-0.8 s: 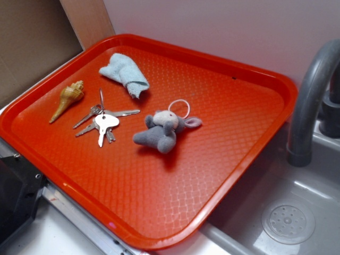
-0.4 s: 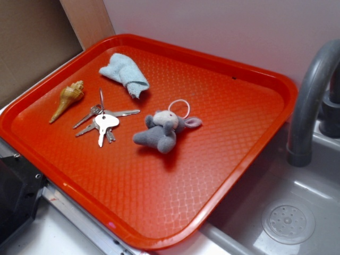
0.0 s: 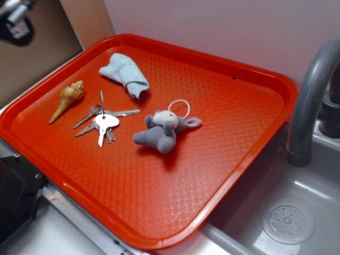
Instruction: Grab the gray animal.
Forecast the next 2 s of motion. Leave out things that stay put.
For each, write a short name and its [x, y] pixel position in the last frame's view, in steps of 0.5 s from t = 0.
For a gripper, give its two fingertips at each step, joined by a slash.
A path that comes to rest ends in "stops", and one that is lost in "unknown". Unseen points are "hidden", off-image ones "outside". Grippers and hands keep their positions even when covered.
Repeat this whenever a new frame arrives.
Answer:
robot's right gripper: outside/[26, 30] [72, 67]/[109, 68] [130, 96]/[167, 101] [151, 110]/[186, 118] [164, 128]/[195, 139]

